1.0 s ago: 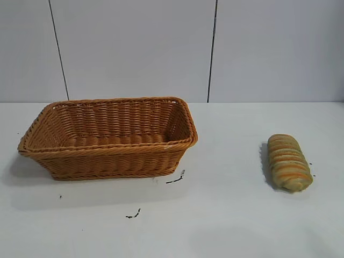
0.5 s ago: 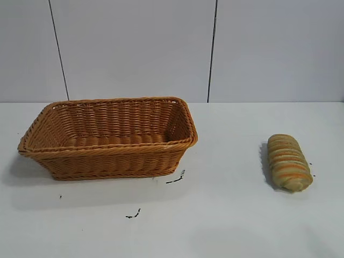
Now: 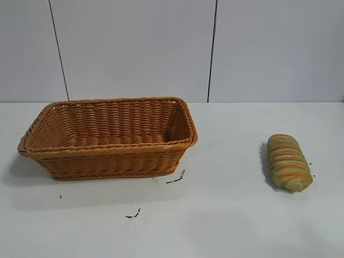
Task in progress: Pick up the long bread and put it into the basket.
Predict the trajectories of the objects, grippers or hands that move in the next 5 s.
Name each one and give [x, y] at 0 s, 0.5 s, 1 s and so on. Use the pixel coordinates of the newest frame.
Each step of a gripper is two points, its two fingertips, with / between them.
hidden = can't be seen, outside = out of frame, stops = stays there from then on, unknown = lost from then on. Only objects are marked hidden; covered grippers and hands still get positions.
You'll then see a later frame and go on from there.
long striped bread: [289, 163] [289, 163] [289, 163] [289, 163] [289, 163] [289, 163] [289, 163] [291, 144] [289, 70] [249, 37] [154, 34]
black robot gripper: outside outside [305, 127]/[343, 127] [274, 129]/[328, 130] [263, 148]/[315, 149] [261, 163]/[311, 164] [266, 165]/[307, 165] [282, 146]/[298, 144] [280, 73]/[297, 69] [241, 41]/[256, 36] [151, 44]/[161, 35]

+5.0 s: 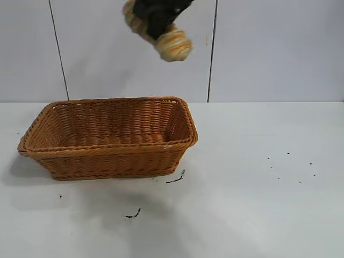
long striped bread: [157, 30] [113, 91] [107, 116] [100, 129] stops
black robot gripper: [153, 39]/[164, 30] [125, 103]/[125, 94] [120, 129]/[120, 119] [96, 119]/[110, 108] [128, 92]/[156, 85] [172, 66]/[213, 63] [213, 63]/[255, 63] [254, 60]/[297, 63] [287, 40]/[339, 45] outside outside

